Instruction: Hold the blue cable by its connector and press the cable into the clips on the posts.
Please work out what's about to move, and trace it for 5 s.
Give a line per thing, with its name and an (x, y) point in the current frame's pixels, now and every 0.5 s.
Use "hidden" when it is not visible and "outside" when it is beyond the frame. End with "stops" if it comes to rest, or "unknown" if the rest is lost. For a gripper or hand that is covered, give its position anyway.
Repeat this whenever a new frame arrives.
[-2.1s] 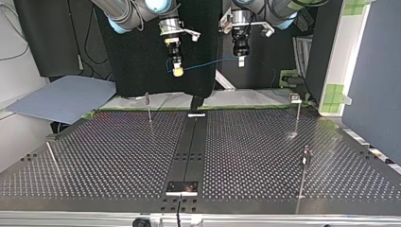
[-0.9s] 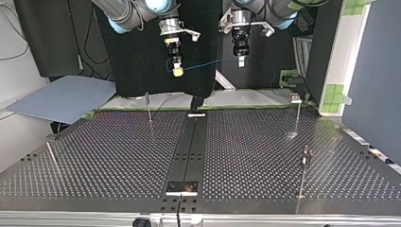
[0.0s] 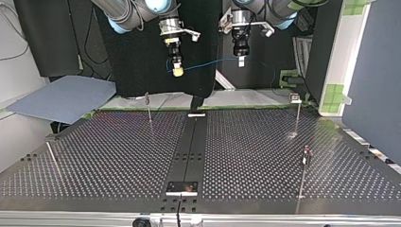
blue cable: (237, 66) (237, 66) (237, 66) (237, 66) (237, 66) (237, 66) (238, 65) (239, 64) (243, 71) (244, 78) (247, 85)
robot's left gripper: (241, 65) (241, 65) (241, 65) (241, 65) (241, 65) (242, 65) (241, 65) (242, 65) (249, 75) (249, 85) (253, 95)
robot's right gripper: (179, 72) (179, 72) (179, 72) (179, 72) (179, 72) (180, 72) (187, 62) (188, 58) (191, 74) (191, 82) (189, 85)

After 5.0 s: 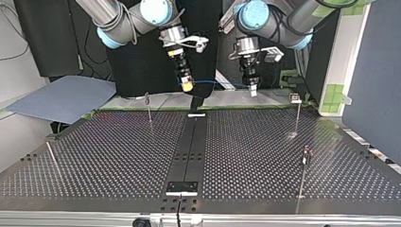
blue cable: (247, 85) (251, 92) (257, 99) (264, 100) (269, 102) (272, 106) (274, 111) (277, 116) (279, 120) stops
robot's left gripper: (253, 95) (264, 112) (283, 119) (303, 118) (312, 119) (310, 123) (325, 134) (336, 147) (345, 157) (343, 155) (336, 153)
robot's right gripper: (189, 85) (187, 101) (190, 110) (200, 115) (207, 121) (209, 128) (211, 130) (213, 135) (211, 138) (210, 137) (211, 133)

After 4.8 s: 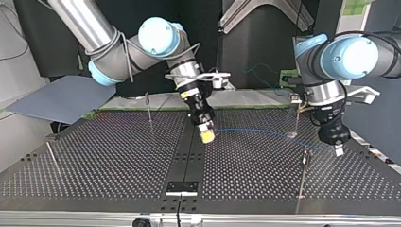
blue cable: (278, 120) (276, 122) (276, 125) (274, 130) (272, 135) (271, 137) (270, 138) (270, 138) (272, 137) (272, 136) (272, 134)
robot's left gripper: (340, 154) (331, 154) (337, 162) (338, 168) (342, 180) (339, 180) (336, 184) (336, 184) (337, 185) (352, 183) (341, 160)
robot's right gripper: (211, 135) (208, 135) (203, 139) (195, 148) (186, 157) (186, 160) (187, 172) (189, 170) (191, 168) stops

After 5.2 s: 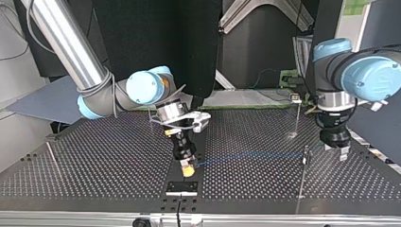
blue cable: (271, 132) (268, 129) (268, 130) (265, 131) stops
robot's left gripper: (337, 153) (322, 143) (322, 142) (319, 140) (312, 139) (310, 139) (312, 139) (304, 139) (283, 141) (286, 153) (285, 158)

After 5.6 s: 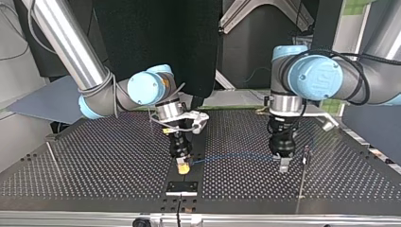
blue cable: (263, 130) (263, 130) (263, 130) (264, 129) (265, 126) (267, 120) (267, 117) (266, 115) (265, 112) (264, 110) (265, 108)
robot's left gripper: (281, 165) (282, 171) (283, 171) (281, 171) (267, 161) (252, 148) (246, 137) (243, 128) (236, 119) (233, 114) (226, 107)
robot's right gripper: (187, 165) (187, 165) (187, 165) (187, 165) (188, 153) (186, 138) (184, 127) (184, 107) (178, 94) (175, 83) (173, 79)

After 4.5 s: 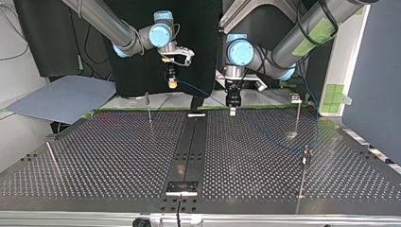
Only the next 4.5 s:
blue cable: (264, 110) (265, 108) (264, 107) (262, 107) (261, 107) (257, 109) (253, 111) (250, 112) (248, 115) (247, 116)
robot's left gripper: (233, 114) (226, 107) (220, 97) (210, 87) (200, 84) (193, 87) (187, 89) (178, 93) (173, 94) (174, 97)
robot's right gripper: (175, 83) (173, 79) (172, 77) (165, 74) (155, 74) (143, 79) (135, 76) (130, 80) (128, 83) (125, 88)

